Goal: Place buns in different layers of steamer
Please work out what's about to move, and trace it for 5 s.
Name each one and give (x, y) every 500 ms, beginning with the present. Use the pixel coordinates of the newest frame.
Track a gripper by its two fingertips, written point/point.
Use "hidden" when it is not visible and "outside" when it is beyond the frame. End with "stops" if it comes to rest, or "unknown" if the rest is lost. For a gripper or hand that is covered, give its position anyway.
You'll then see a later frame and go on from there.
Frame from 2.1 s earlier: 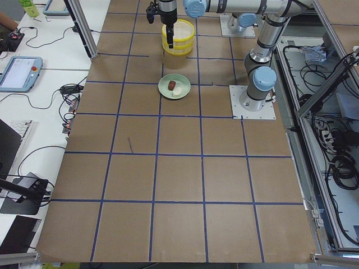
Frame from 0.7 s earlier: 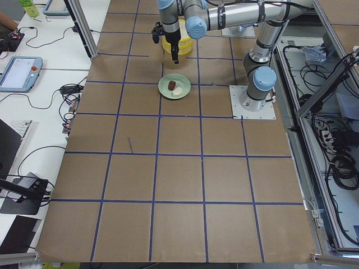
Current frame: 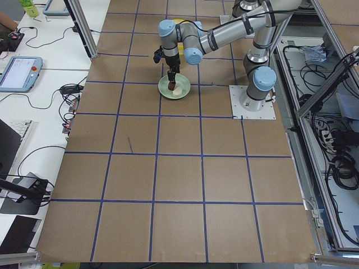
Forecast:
white bun: (177, 91) (177, 91) (177, 91) (177, 91) (177, 88) (176, 79) (176, 71) (176, 61) (176, 50) (176, 39) (176, 41)
yellow steamer layer: (178, 32) (178, 32) (178, 32) (178, 32) (177, 29) (175, 19) (173, 9) (173, 5) (174, 3) stops
left gripper (nearer arm): (172, 85)/(172, 79) (172, 88)/(177, 80) (172, 91)/(181, 81) (173, 93)/(181, 84) (174, 90)/(180, 82) (174, 80)/(178, 74) (174, 70)/(176, 66) (175, 59)/(176, 55) (175, 48)/(176, 44) (175, 37)/(176, 33) (170, 42)/(172, 37)

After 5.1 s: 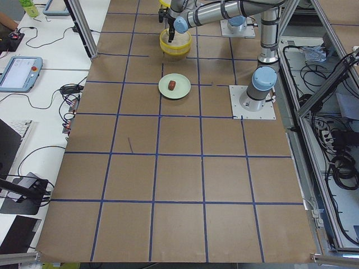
brown bun: (172, 85) (172, 85) (172, 85) (172, 85) (172, 85) (168, 81) (166, 74) (166, 63) (166, 52) (168, 43) (170, 34)
yellow steamer layer: (174, 1) (171, 21) (170, 29) (172, 30) (174, 31) (176, 32) stops
left gripper (nearer arm): (170, 43)/(171, 37) (166, 66)/(167, 61) (166, 78)/(167, 73) (168, 82)/(169, 78) (171, 87)/(172, 82) (168, 83)/(169, 79) (165, 76)/(166, 71) (165, 65)/(166, 60) (166, 54)/(167, 49) (167, 44)/(168, 40) (170, 36)/(171, 32)
right gripper (farther arm): outside (170, 17)/(170, 15) (171, 18)/(171, 16) (172, 19)/(172, 17) (174, 21)/(174, 19) (175, 22)/(175, 19) (176, 22)/(176, 20) outside outside outside outside

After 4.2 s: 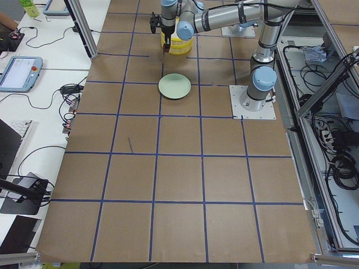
brown bun: (166, 48) (169, 39) (171, 31) (174, 23) (173, 24) (172, 27) stops
left gripper (nearer arm): (166, 49)/(167, 45) (168, 41)/(169, 36) (171, 33)/(172, 28) (173, 24)/(174, 20) (171, 32)/(172, 27) (169, 40)/(169, 36) (171, 44)/(171, 39) (178, 42)/(178, 37) (180, 43)/(179, 38) stops

